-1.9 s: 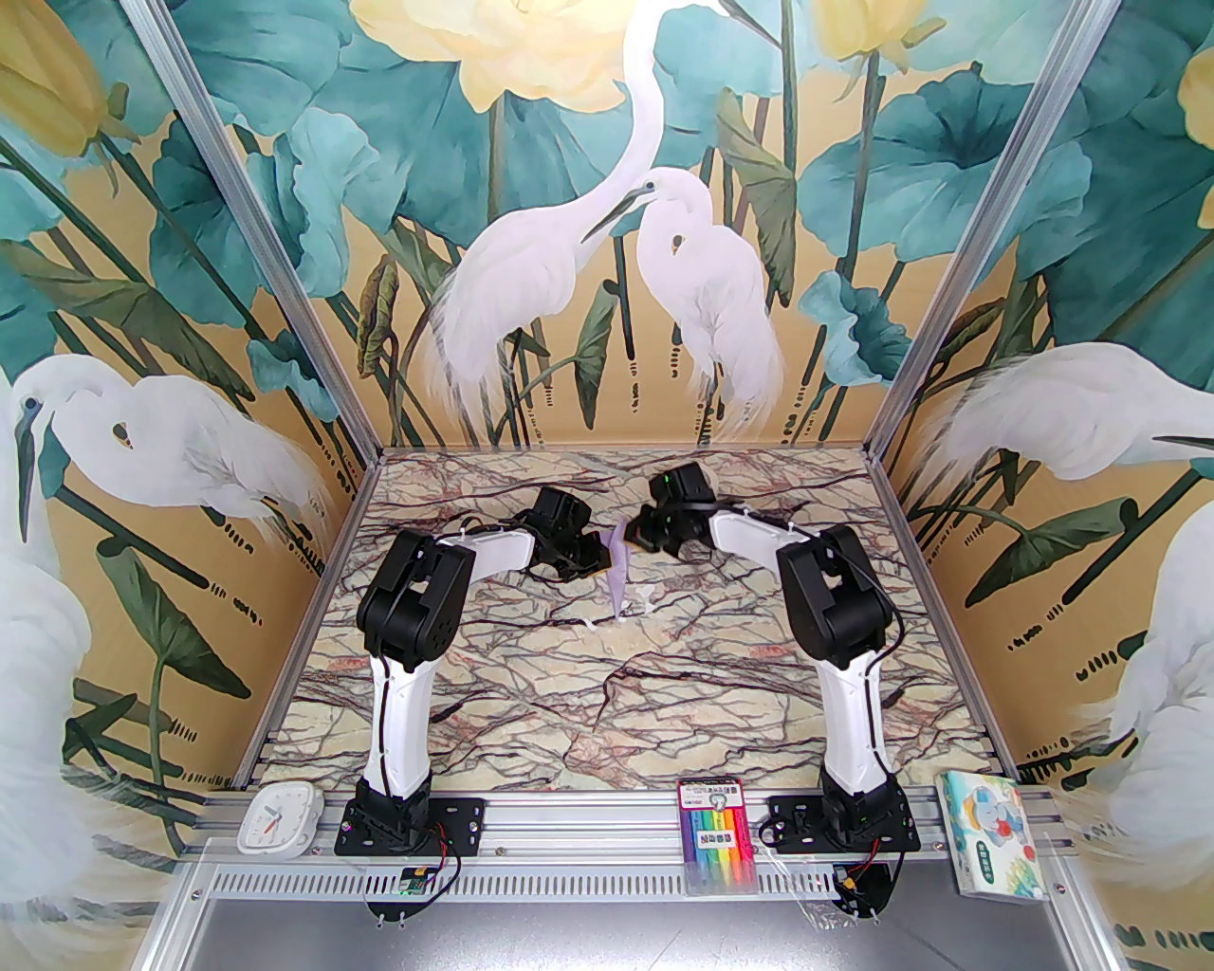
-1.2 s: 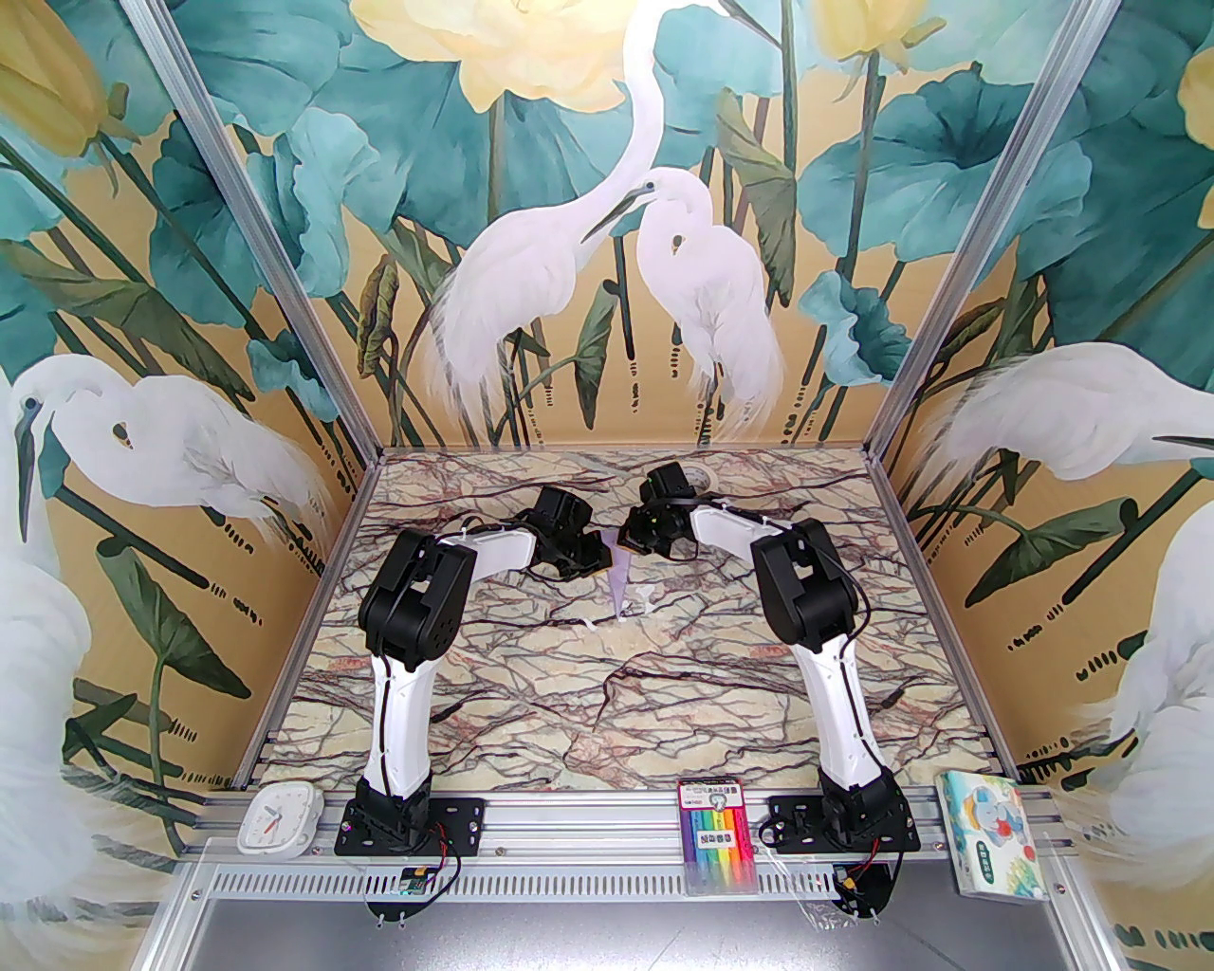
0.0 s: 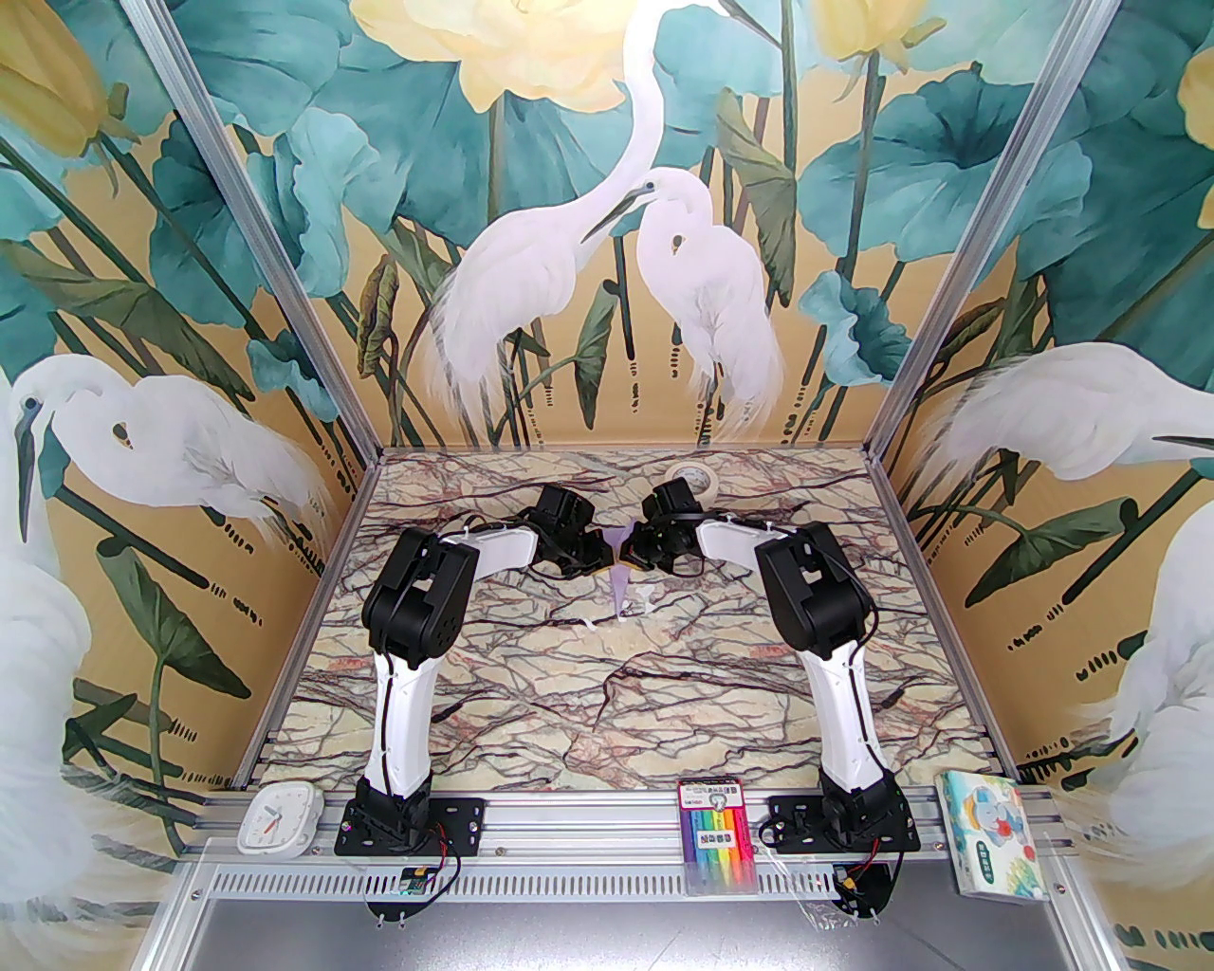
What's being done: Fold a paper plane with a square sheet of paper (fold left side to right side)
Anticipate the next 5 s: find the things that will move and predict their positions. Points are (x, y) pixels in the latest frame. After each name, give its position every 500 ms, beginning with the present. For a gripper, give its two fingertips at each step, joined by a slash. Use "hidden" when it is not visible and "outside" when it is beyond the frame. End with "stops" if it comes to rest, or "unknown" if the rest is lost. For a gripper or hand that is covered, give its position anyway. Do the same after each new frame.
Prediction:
left gripper: (611, 565)/(611, 558) (608, 556)/(608, 548) (618, 575)/(618, 568) (623, 593)/(624, 586) stops
right gripper: (622, 559)/(620, 552) (625, 558)/(623, 550) (626, 558)/(624, 550) (626, 558)/(624, 550) (630, 554)/(628, 546) (644, 535)/(644, 526) (661, 523)/(661, 514) (640, 532)/(640, 523) (636, 532)/(636, 522) (639, 528)/(639, 518) (633, 547)/(632, 539)

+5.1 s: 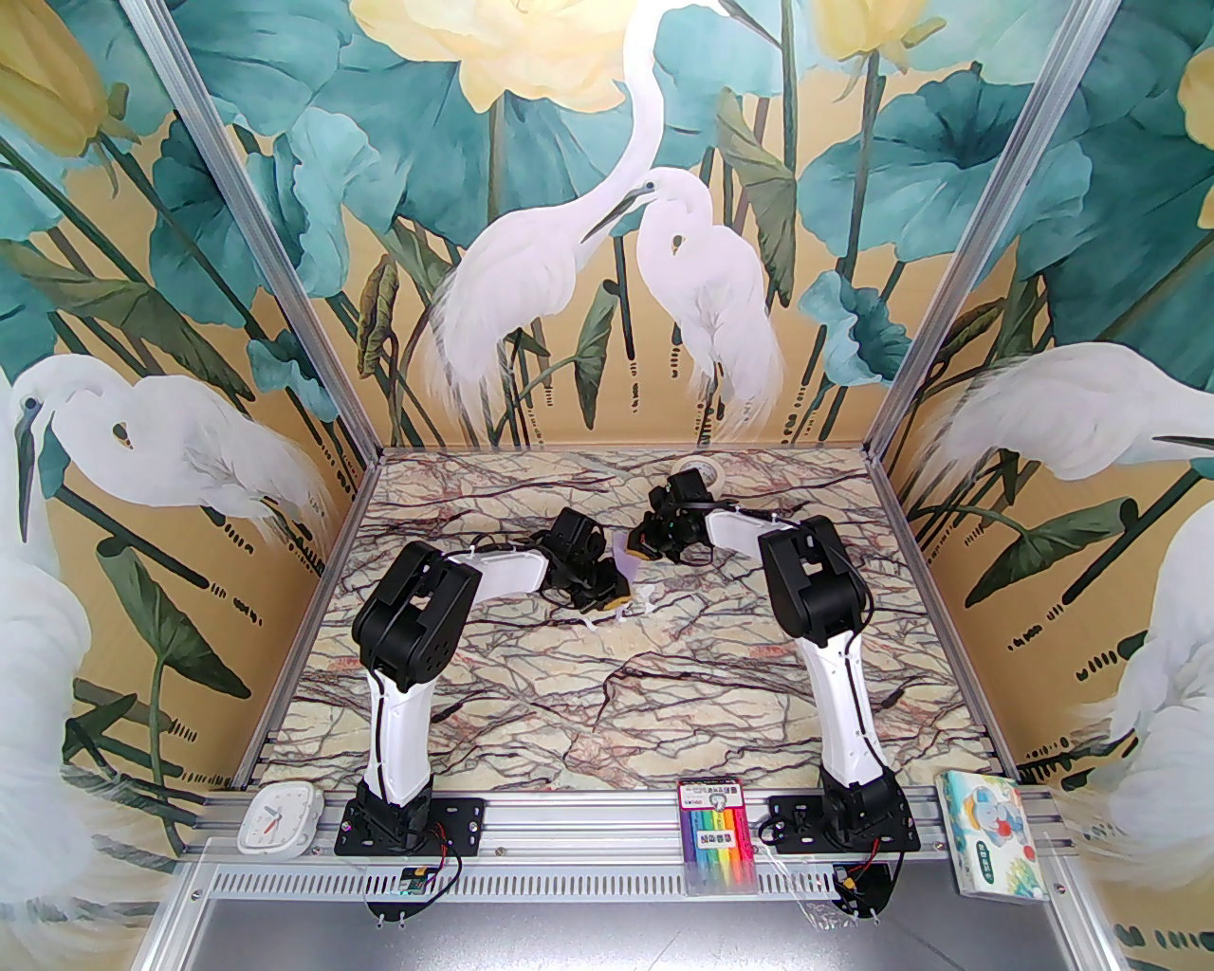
left gripper: (626, 597)/(628, 590) (629, 589)/(629, 582) (624, 603)/(625, 595) (609, 627)/(617, 615) (561, 596)/(601, 559) (554, 592)/(598, 559) (554, 592)/(598, 559) (575, 588)/(615, 560) (596, 584)/(632, 561) (609, 584)/(639, 567) (632, 590)/(649, 578)
right gripper: (632, 552)/(630, 544) (632, 552)/(630, 544) (632, 552)/(630, 544) (636, 552)/(629, 542) (656, 550)/(626, 533) (654, 556)/(611, 535) (660, 563)/(618, 544) (667, 571)/(637, 551) (673, 578)/(656, 558) stops

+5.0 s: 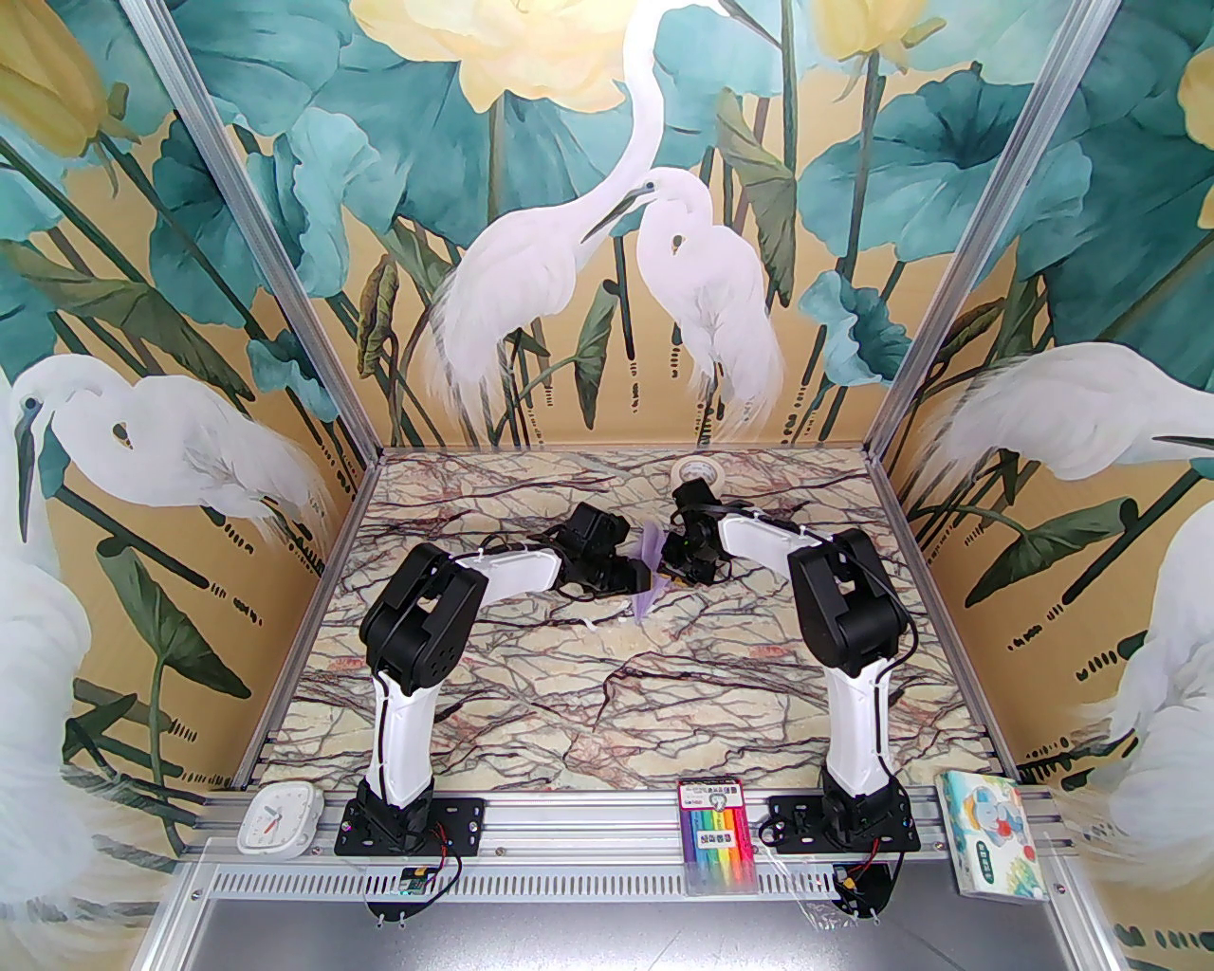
right gripper: (675, 580)/(660, 561) (675, 580)/(660, 561) (676, 581)/(661, 562) (683, 582)/(668, 563) (702, 578)/(688, 562) (705, 574)/(691, 560) (684, 567)/(670, 550) (675, 577)/(666, 559) (675, 577)/(666, 559) (678, 579)/(667, 562) (688, 579)/(671, 561)

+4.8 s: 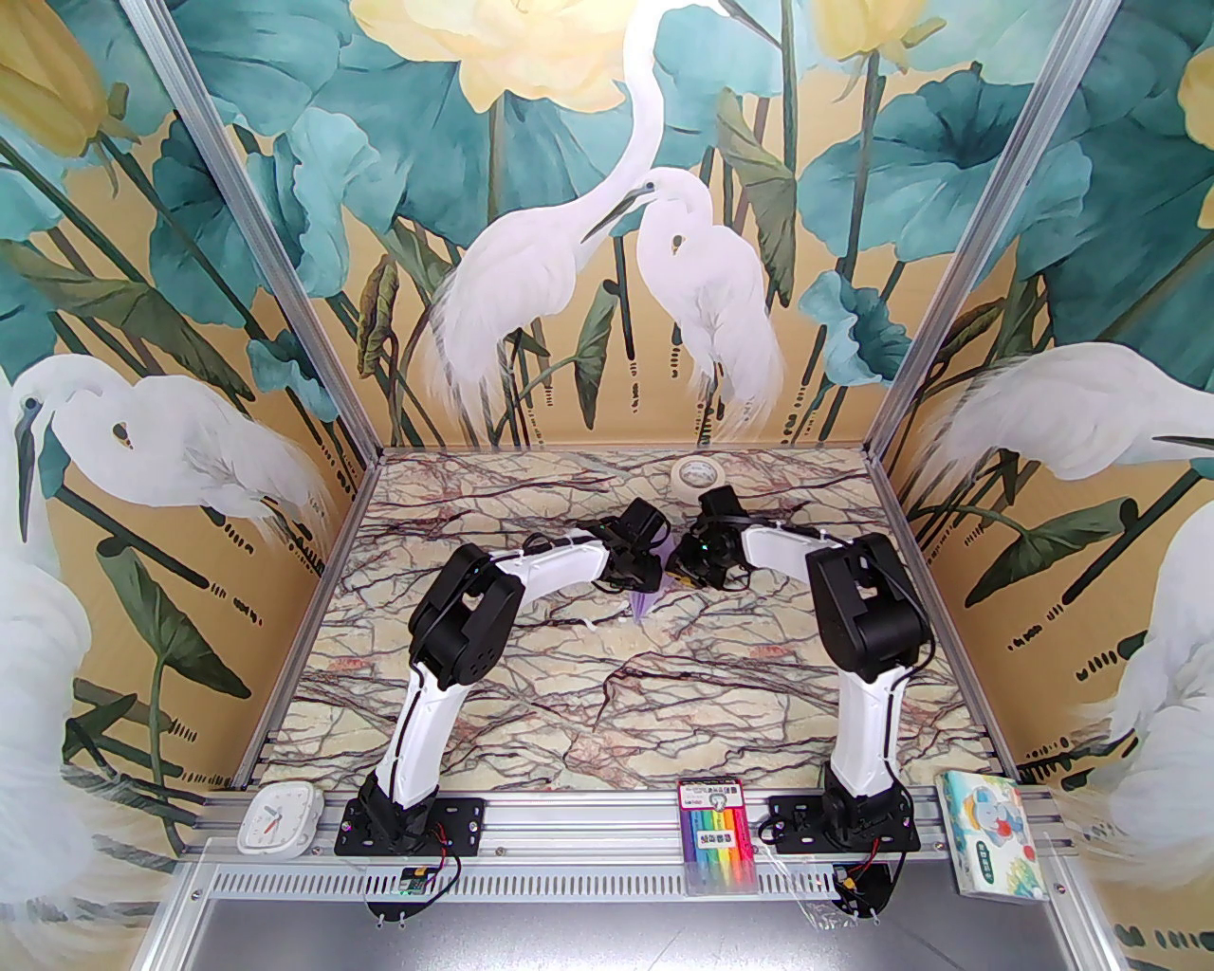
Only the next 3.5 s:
purple paper plane: (653, 571) (613, 568) (574, 566) (535, 563) stops
left gripper: (645, 588)/(656, 582) (608, 584)/(619, 579) (570, 580)/(582, 576) (533, 577)/(544, 573) (521, 575)/(555, 570) (491, 551)/(541, 542) (417, 570)/(479, 556) (391, 580)/(462, 566)
right gripper: (681, 582)/(668, 565) (697, 575)/(677, 554) (714, 567)/(687, 544) (730, 559)/(696, 533) (731, 561)/(697, 534) (761, 553)/(726, 531) (814, 564)/(763, 555) (843, 571)/(778, 564)

